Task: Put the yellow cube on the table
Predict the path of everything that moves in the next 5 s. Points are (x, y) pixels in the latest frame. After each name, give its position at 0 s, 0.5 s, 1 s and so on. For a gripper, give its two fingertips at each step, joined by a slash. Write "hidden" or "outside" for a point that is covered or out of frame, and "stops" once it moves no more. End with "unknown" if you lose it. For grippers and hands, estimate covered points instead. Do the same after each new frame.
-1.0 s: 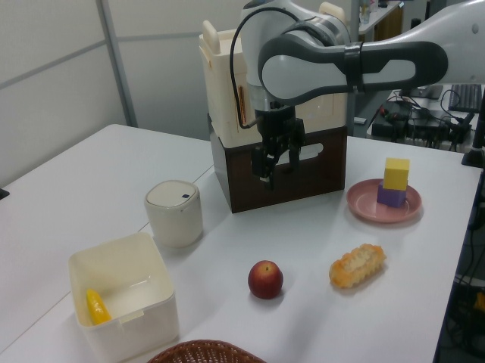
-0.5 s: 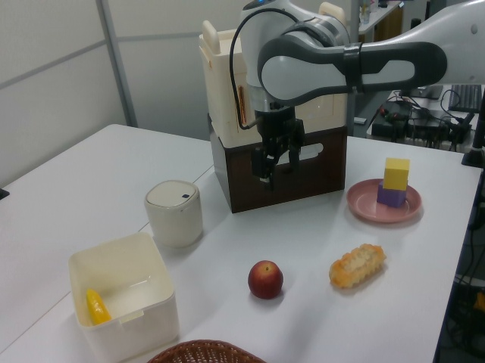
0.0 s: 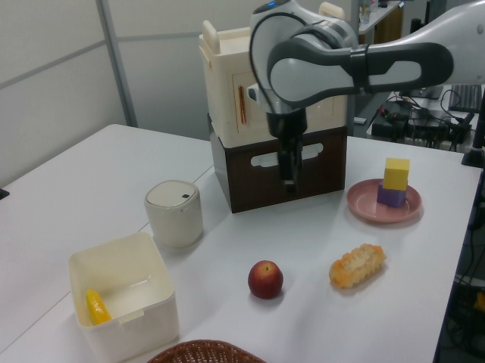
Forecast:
yellow cube: (396, 174) (396, 174) (396, 174) (396, 174) (396, 174) (396, 174) (394, 174) (382, 170) (323, 191) (280, 222) (270, 235)
gripper: (297, 168)/(290, 191) (325, 183)/(337, 203) (350, 186)/(361, 203) (383, 151)/(383, 168) (399, 145)/(390, 162) (409, 144)/(402, 162) (398, 165)/(393, 181) (386, 164)/(384, 175) (325, 183)/(319, 195) (283, 210)/(269, 227) (262, 195)/(239, 217)

